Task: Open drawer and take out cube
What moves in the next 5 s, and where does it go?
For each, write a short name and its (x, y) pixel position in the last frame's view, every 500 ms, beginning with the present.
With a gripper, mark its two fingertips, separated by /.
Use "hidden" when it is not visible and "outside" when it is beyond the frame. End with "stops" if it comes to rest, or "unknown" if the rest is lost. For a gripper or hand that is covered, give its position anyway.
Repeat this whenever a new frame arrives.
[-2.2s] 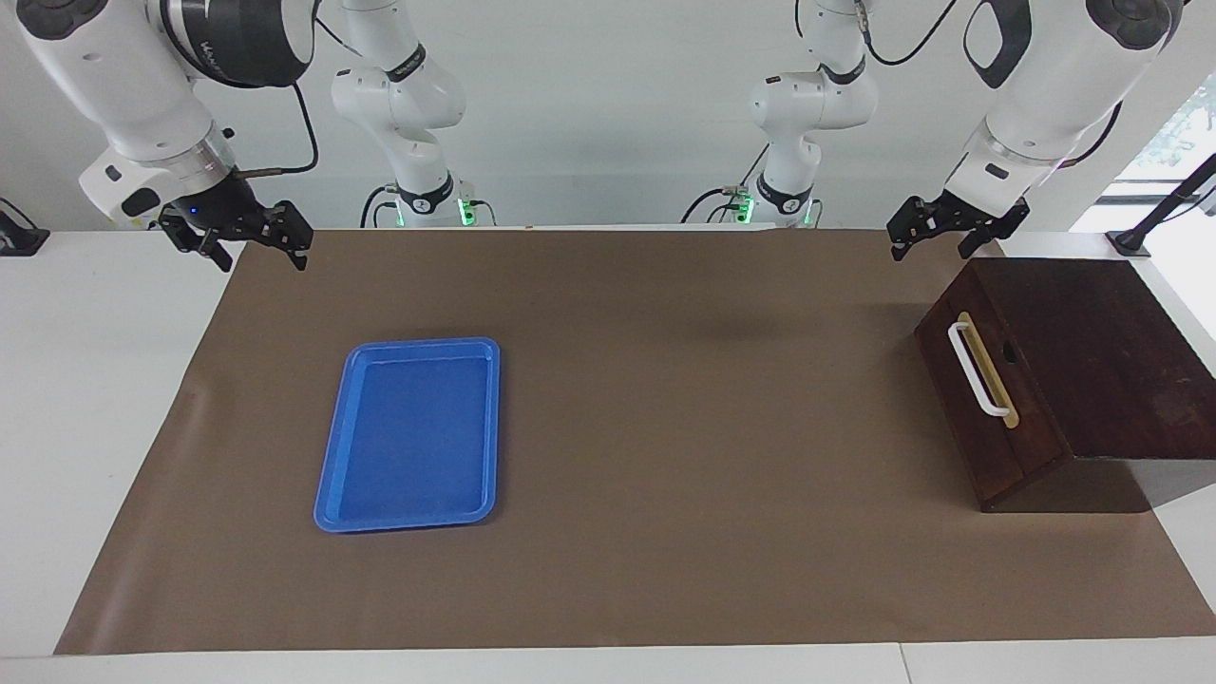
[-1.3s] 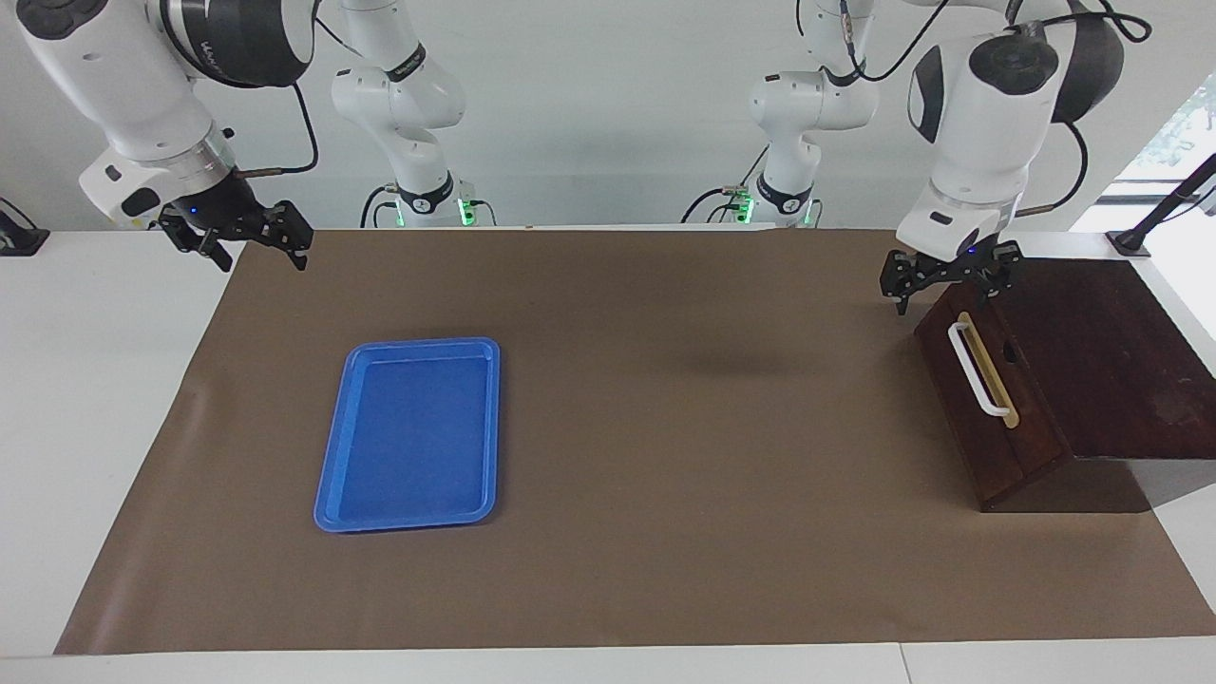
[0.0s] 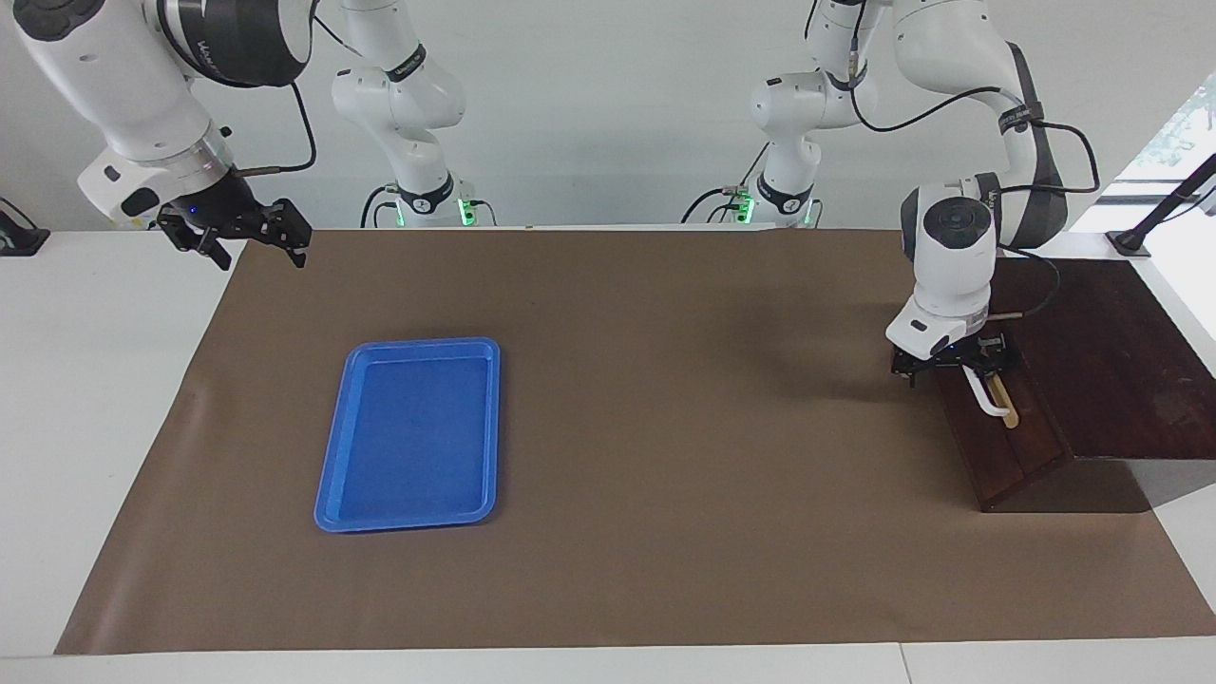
wooden drawer with white handle: (1064, 382) (977, 380) (947, 379) stops
yellow cube: hidden (960, 433) (932, 433) (929, 441) (929, 441) (929, 441) (929, 441) (929, 441) (930, 441) (935, 438) (911, 387)
robot's left gripper: (916, 384)/(979, 382) (819, 391)/(876, 386) (787, 386)/(843, 382) (795, 386)/(852, 379) (803, 378)/(862, 368) (893, 392)/(961, 391) (917, 423)/(984, 426) (901, 430)/(963, 427) (904, 433)/(950, 430) (915, 431)/(950, 428) (923, 382)/(958, 378)
robot's right gripper: (229, 265)/(299, 263) (229, 265)/(299, 263) (229, 265)/(299, 263) (229, 265)/(299, 263) (229, 265)/(299, 263) (229, 265)/(299, 263) (228, 267)/(298, 260) (257, 272)/(323, 257) (285, 287)/(344, 260) (364, 293)/(404, 250) (438, 308)/(450, 256)

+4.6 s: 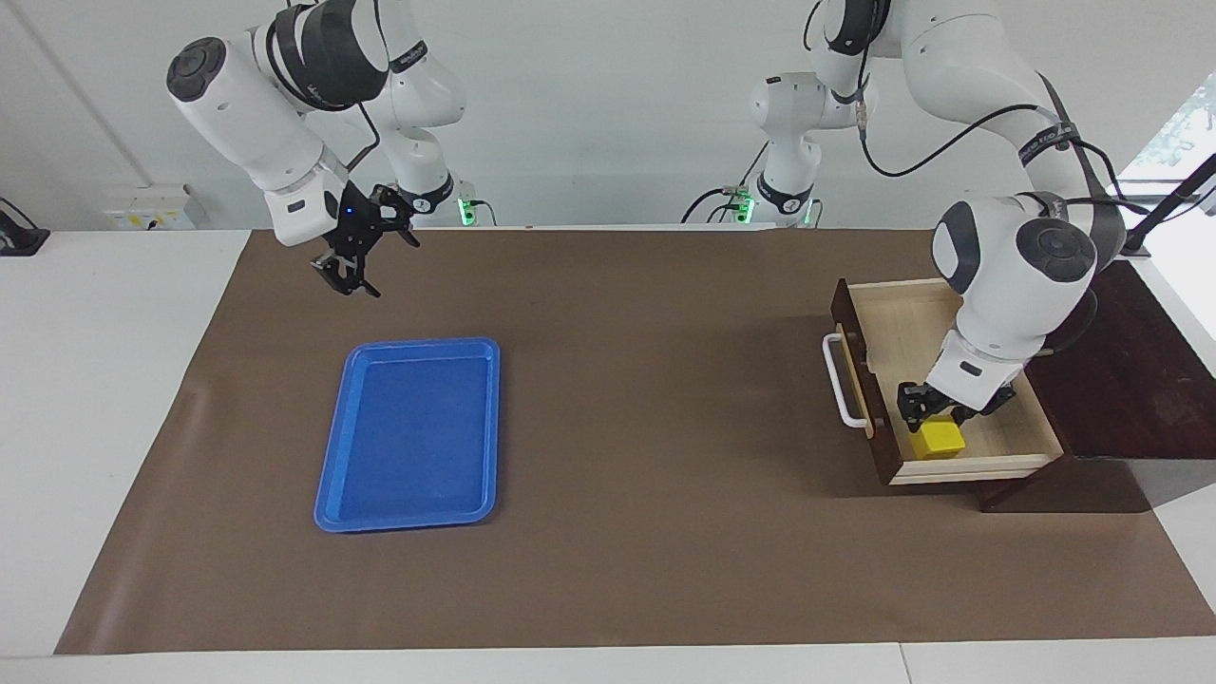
yellow cube: (937, 437) (908, 380) (852, 328) (736, 295) (698, 279) (689, 268) stops
robot's left gripper: (917, 428)/(952, 425) (921, 373)/(955, 369) (830, 323)/(852, 306) (718, 295)/(730, 269) (688, 285)/(691, 258) (680, 278)/(681, 250) (677, 275)/(676, 248) stops
robot's right gripper: (375, 294)/(412, 248) (445, 310)/(455, 258) (506, 316)/(501, 268) (554, 301)/(541, 256) (567, 310)/(549, 266) (594, 308)/(573, 266) (618, 306)/(597, 261) (652, 274)/(631, 229) (650, 269)/(629, 224) (654, 284)/(639, 240) (662, 287)/(649, 243)

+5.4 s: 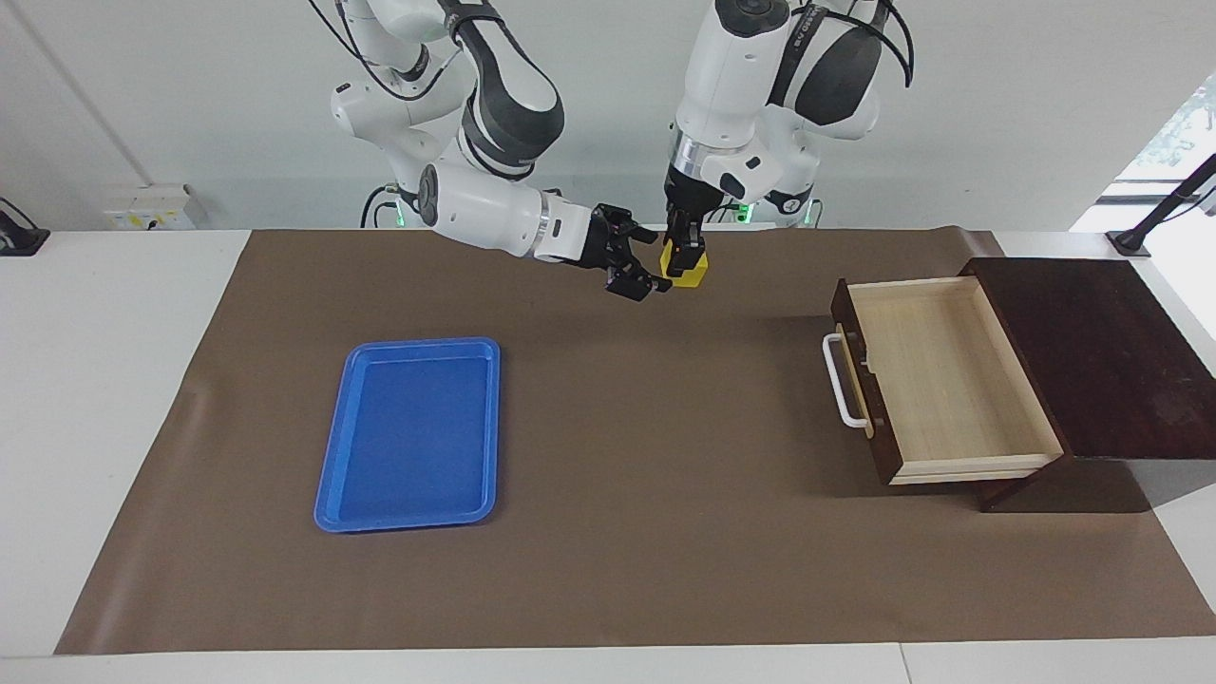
yellow cube: (684, 264) (684, 264) (684, 264) (684, 263) (684, 261) (684, 260) (684, 259) (685, 256) (682, 254) (643, 265) (550, 308)
robot's left gripper: (675, 275)/(671, 249) (675, 274)/(671, 248) (675, 274)/(671, 248) (675, 274)/(671, 248) (674, 272)/(671, 246) (675, 270)/(671, 244) (676, 269)/(672, 243) (678, 274)/(672, 238) (713, 285)/(703, 238) (826, 356)/(804, 310) (863, 400)/(838, 356)
robot's right gripper: (669, 285)/(656, 241) (680, 283)/(668, 239) (680, 284)/(668, 239) (680, 284)/(669, 240) (679, 283)/(671, 249) (680, 281)/(674, 255) (680, 280)/(675, 254) (683, 276)/(677, 250) (681, 278)/(675, 251) (639, 290)/(634, 262) (542, 333)/(543, 304)

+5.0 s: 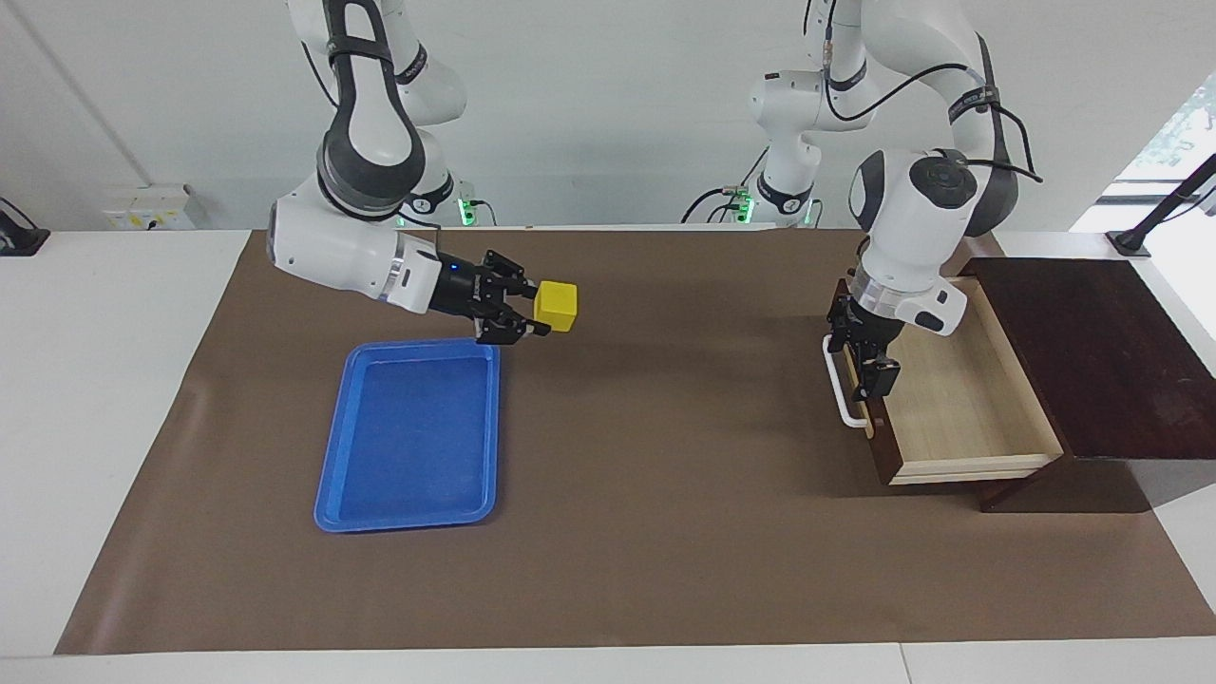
wooden drawer with white handle: (944, 384) (951, 385) (989, 383) (1064, 382) stops
yellow cube: (555, 306) (479, 345) (443, 377) (433, 390) (431, 395) (428, 404) stops
robot's left gripper: (860, 399)/(836, 354) (874, 404)/(853, 359) (915, 401)/(893, 357) (1019, 393)/(992, 349) (990, 370)/(977, 322) (924, 278)/(965, 249) (909, 254)/(964, 238) (892, 251)/(950, 243) (878, 253)/(937, 248) (889, 241)/(948, 236) (891, 240)/(951, 235)
robot's right gripper: (550, 330)/(549, 301) (468, 364)/(472, 336) (435, 400)/(439, 374) (428, 410)/(432, 385) (426, 415)/(430, 391) (416, 423)/(423, 388) (412, 425)/(420, 384) (400, 417)/(409, 371) (365, 374)/(382, 320) (312, 342)/(350, 290) (279, 302)/(334, 257)

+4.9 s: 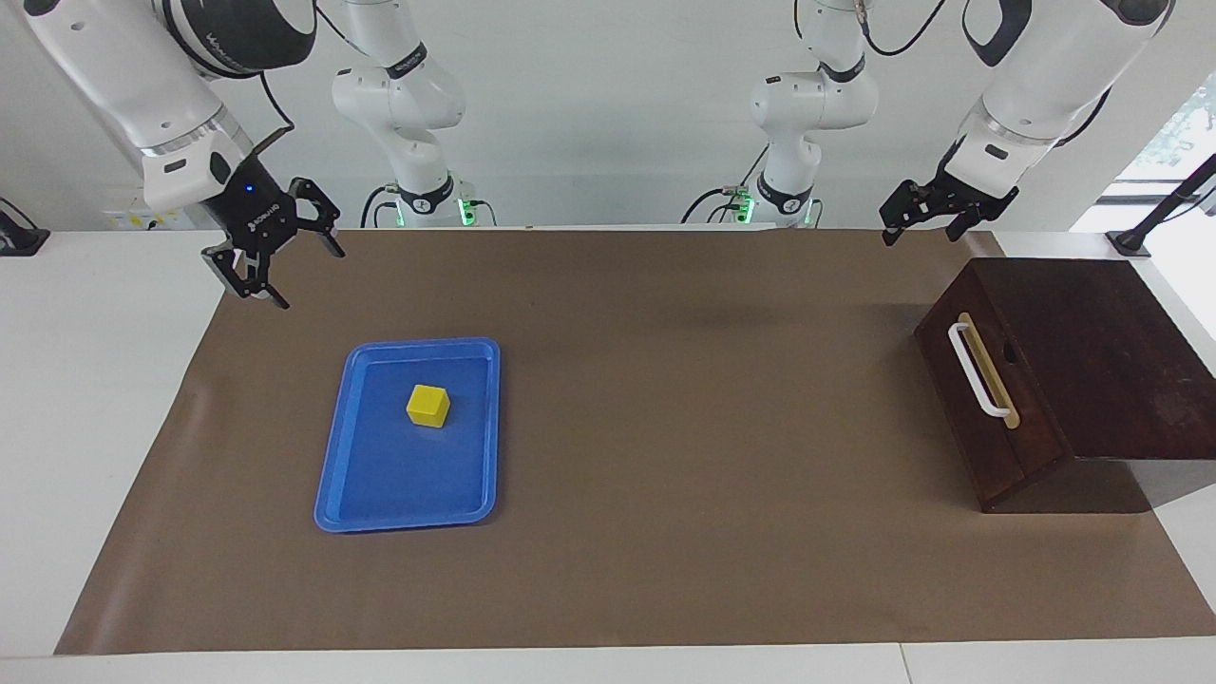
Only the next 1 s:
robot's right gripper: (285, 305)/(337, 258) (252, 265)/(318, 233) (253, 215)/(320, 212)

